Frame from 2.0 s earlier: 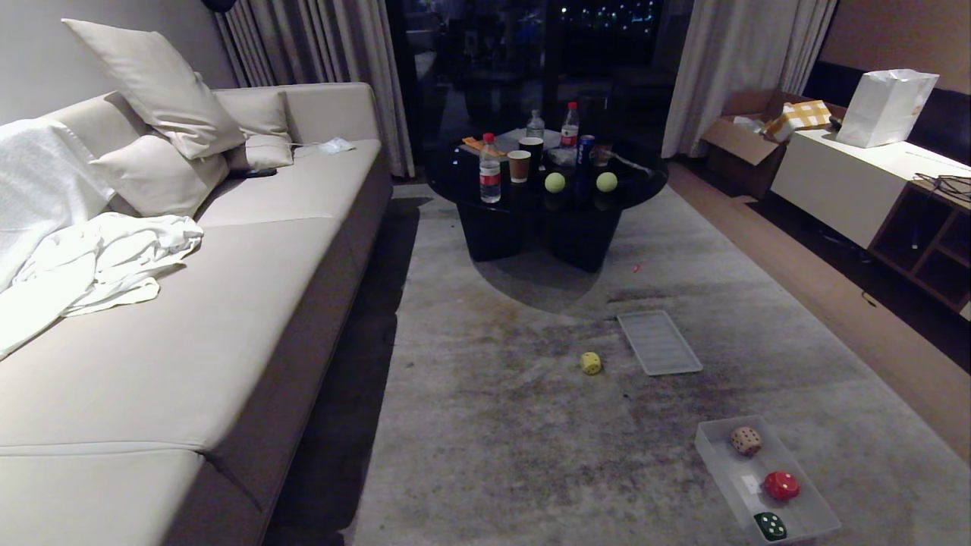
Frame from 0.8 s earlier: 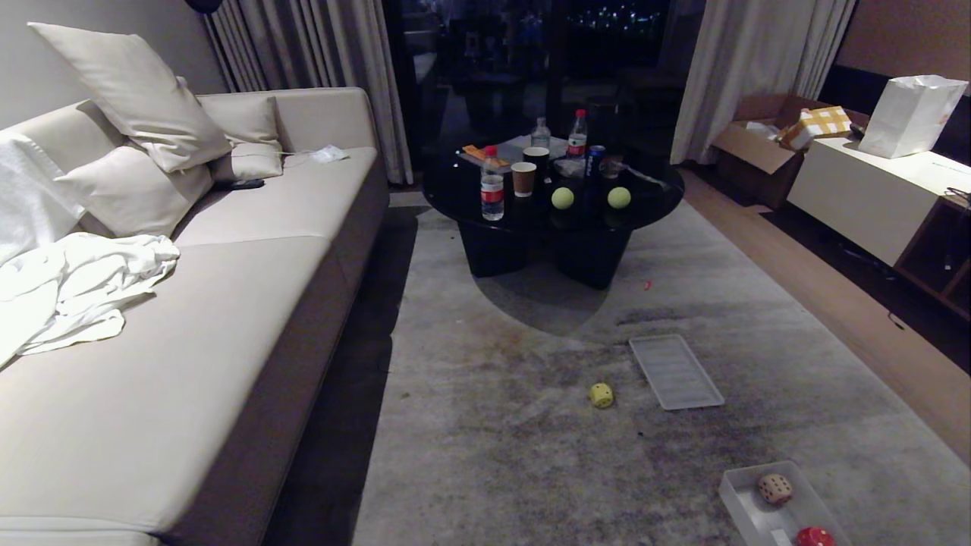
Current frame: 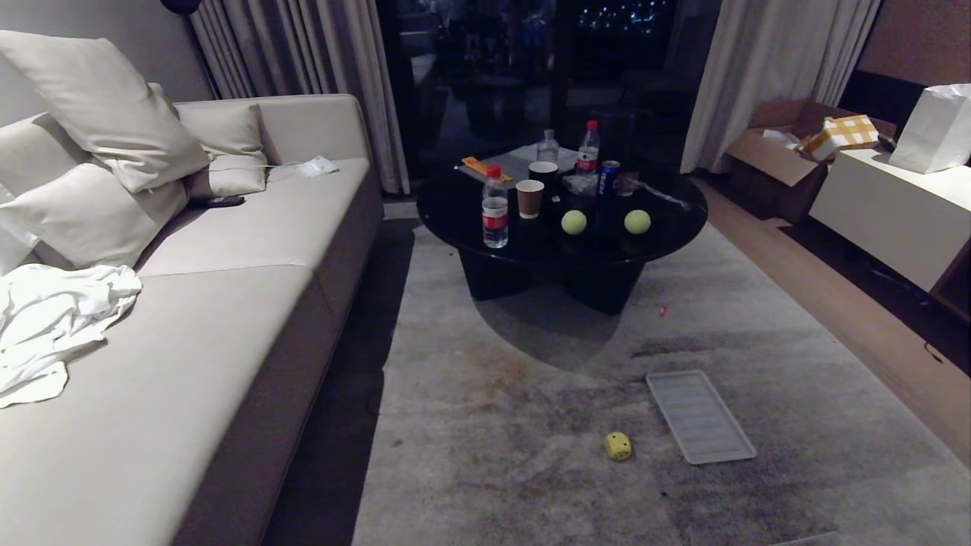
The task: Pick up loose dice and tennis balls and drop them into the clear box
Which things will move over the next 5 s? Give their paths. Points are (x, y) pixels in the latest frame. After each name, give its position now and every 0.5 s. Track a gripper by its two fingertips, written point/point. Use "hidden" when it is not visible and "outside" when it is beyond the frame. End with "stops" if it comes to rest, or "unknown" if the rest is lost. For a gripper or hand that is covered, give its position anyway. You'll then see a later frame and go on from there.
yellow die: (617, 446) (630, 486) (633, 483) (634, 477) (636, 468) (639, 448) (642, 427) (645, 408) (651, 391) (659, 374) (668, 358)

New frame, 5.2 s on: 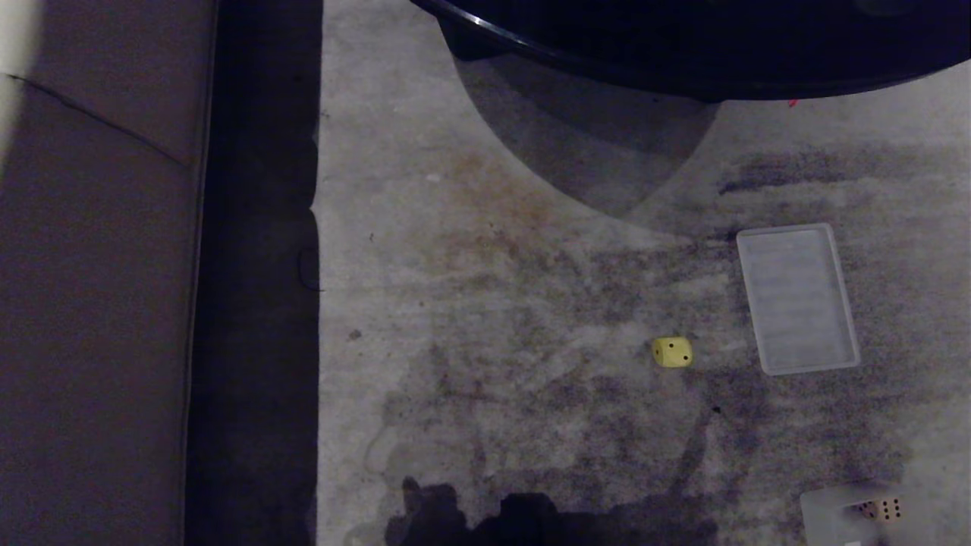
yellow die: (672, 352) (683, 340) (687, 337) (687, 337) (687, 337) (687, 337) (687, 337) (687, 337) (687, 337) (686, 332) (684, 325)
robot's right gripper: outside outside outside outside (950, 466)/(952, 466) (818, 392)/(820, 393) (767, 389)/(769, 389) (721, 392)/(757, 390) (683, 374)/(732, 371) (659, 360)/(711, 356) (664, 354)/(699, 352)

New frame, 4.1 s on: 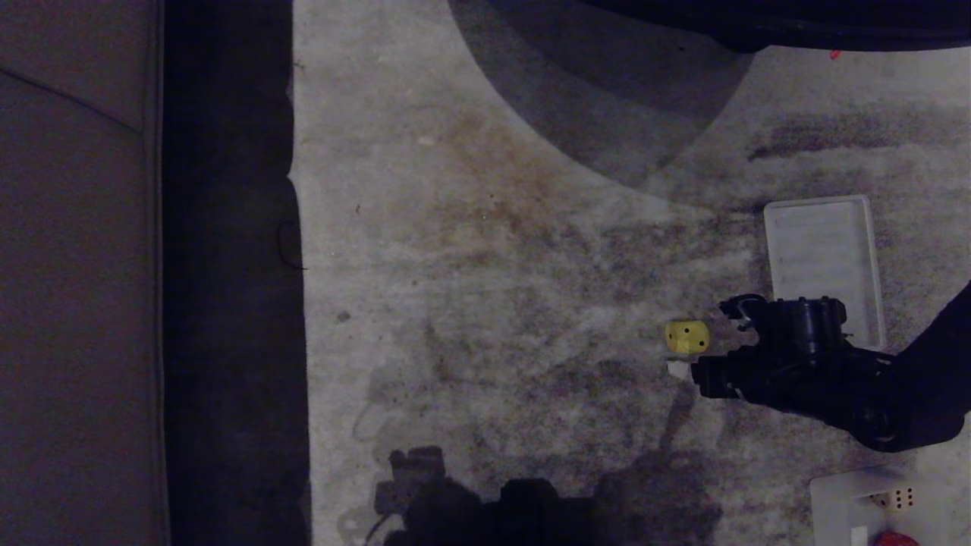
yellow die: (687, 337) (686, 330) (684, 323) (683, 318) (683, 318) (683, 318) hidden hidden hidden (694, 326) (767, 368)
robot's right gripper: (673, 370)/(723, 366) (657, 357)/(710, 354) (667, 353)/(695, 351) (691, 352)/(693, 352) (681, 355)/(715, 350) (663, 337)/(710, 349) (648, 317)/(696, 340) (647, 307)/(697, 331) (658, 317)/(686, 329) (669, 326)/(700, 334) (736, 368)/(775, 372)

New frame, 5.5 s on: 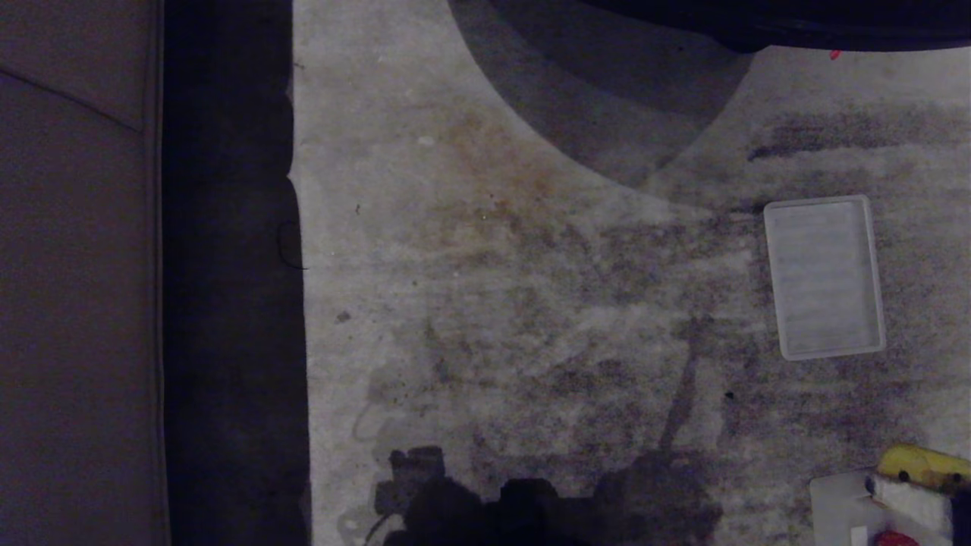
robot's right gripper: (874, 478)/(924, 477) outside outside stops

